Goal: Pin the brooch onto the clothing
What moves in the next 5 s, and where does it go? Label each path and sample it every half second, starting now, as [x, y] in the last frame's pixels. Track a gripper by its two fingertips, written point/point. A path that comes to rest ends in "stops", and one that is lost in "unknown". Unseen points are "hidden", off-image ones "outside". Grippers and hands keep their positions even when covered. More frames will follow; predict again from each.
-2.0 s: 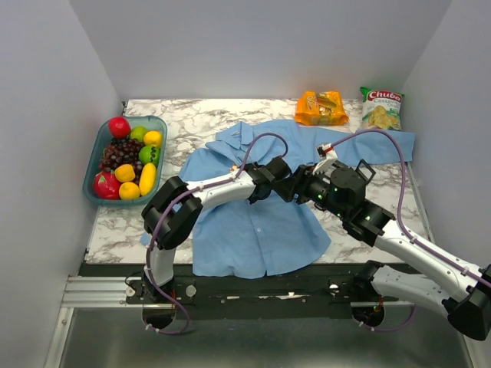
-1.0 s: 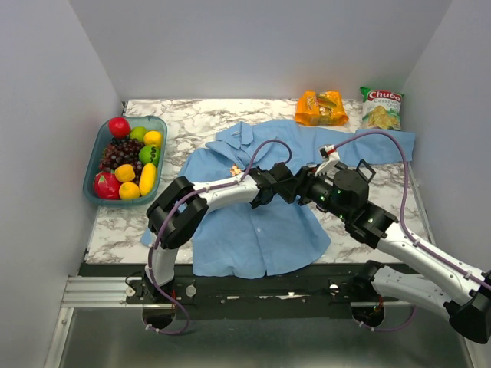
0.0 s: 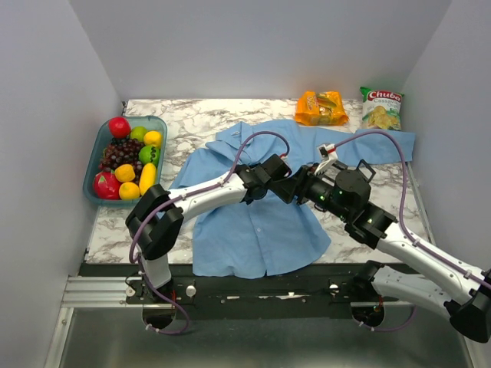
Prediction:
small round white backing: hidden hidden hidden [252, 196] [253, 202] [255, 205] [255, 207] [255, 208] [255, 209] hidden hidden
robot's left gripper: [244, 186]/[244, 186] [240, 181]/[240, 181] [231, 176]/[231, 176] [245, 190]/[245, 190] [252, 204]/[252, 204] [253, 206]/[253, 206] [252, 206]/[253, 209] [253, 209]/[253, 212] [254, 211]/[254, 211] [226, 186]/[226, 186] [216, 184]/[216, 184]
robot's right gripper: [269, 183]/[279, 181] [270, 183]/[279, 182] [272, 184]/[283, 182] [264, 185]/[274, 179] [256, 199]/[260, 192] [257, 201]/[258, 198] [257, 202]/[257, 202] [256, 204]/[256, 204] [257, 205]/[257, 205] [263, 195]/[269, 187] [270, 195]/[277, 187]

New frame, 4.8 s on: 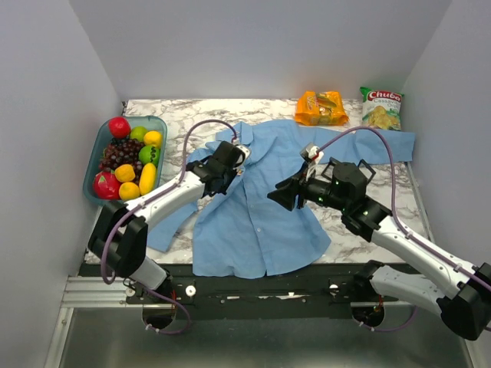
robot's left gripper: [218, 184]/[218, 184] [217, 182]/[217, 182] [224, 182]/[224, 182] [227, 185]/[227, 185] [232, 184]/[232, 184] [239, 184]/[239, 184] [236, 178]/[236, 178] [233, 178]/[233, 178] [238, 183]/[238, 183] [238, 189]/[238, 189] [238, 190]/[238, 190]
robot's right gripper: [268, 194]/[275, 186] [272, 196]/[278, 187] [273, 197]/[280, 189] [274, 199]/[280, 190] [273, 200]/[280, 192] [273, 200]/[280, 192] [271, 199]/[279, 192] [269, 198]/[276, 191] [257, 193]/[265, 189] [246, 186]/[252, 182] [244, 192]/[249, 188]

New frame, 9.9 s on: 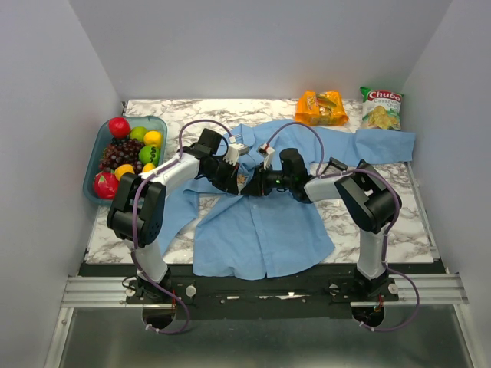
robot's right gripper: [241, 192]/[243, 190] [241, 191]/[243, 190] [241, 191]/[243, 190] [241, 192]/[243, 191] [244, 192]/[250, 189] [247, 185]/[254, 183] [268, 175]/[276, 173] [284, 174]/[294, 172] [294, 175]/[305, 174] [297, 178]/[308, 177] [299, 179]/[310, 178]

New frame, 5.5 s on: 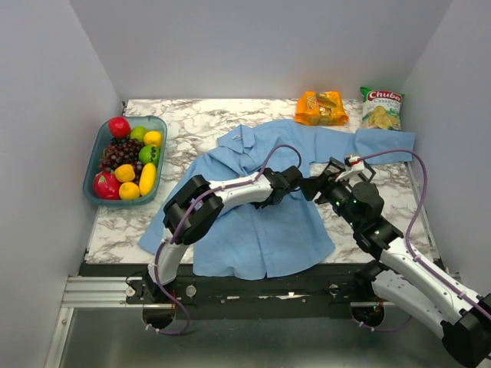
gold leaf brooch: hidden hidden [242, 180] [242, 181] [241, 181] [242, 181] [245, 182] hidden hidden [250, 186] [250, 186]
robot's left gripper: [245, 195]/[245, 195] [247, 194]/[247, 194] [240, 186]/[240, 186] [248, 195]/[248, 195] [245, 191]/[245, 191] [239, 186]/[239, 186] [245, 189]/[245, 189] [252, 194]/[252, 194] [265, 194]/[265, 194] [249, 188]/[249, 188] [234, 180]/[234, 180]
robot's right gripper: [299, 178]/[309, 177] [297, 175]/[308, 173] [300, 181]/[311, 179] [308, 186]/[318, 184] [310, 188]/[321, 186] [311, 190]/[321, 187] [310, 190]/[321, 188] [308, 191]/[319, 189] [305, 190]/[315, 188] [300, 190]/[311, 189] [289, 183]/[300, 181]

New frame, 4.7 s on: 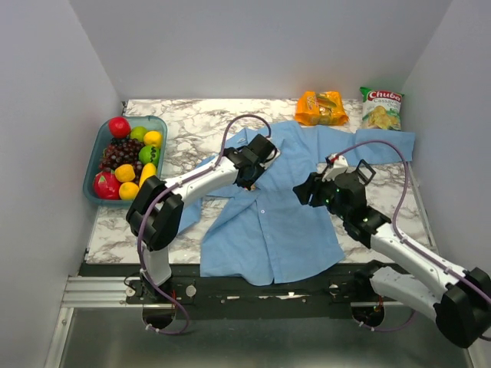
gold leaf brooch: [250, 186] [249, 186] [249, 186] [249, 186] [252, 184] [255, 181] [259, 181] [264, 179] [268, 181] [265, 200] [264, 205]
robot's left gripper: [243, 182]/[243, 182] [236, 183]/[236, 183] [244, 177]/[244, 177] [241, 179]/[241, 179] [243, 181]/[243, 181] [253, 177]/[253, 177] [258, 175]/[258, 175] [269, 172]/[269, 172] [272, 171]/[272, 171] [265, 192]/[265, 192] [264, 196]/[264, 196]
robot's right gripper: [295, 187]/[306, 186] [287, 182]/[298, 180] [286, 183]/[296, 180] [287, 184]/[297, 182] [288, 186]/[298, 184] [288, 186]/[298, 184] [287, 187]/[298, 185] [286, 189]/[296, 187] [285, 189]/[296, 187] [276, 190]/[285, 185] [272, 195]/[278, 190]

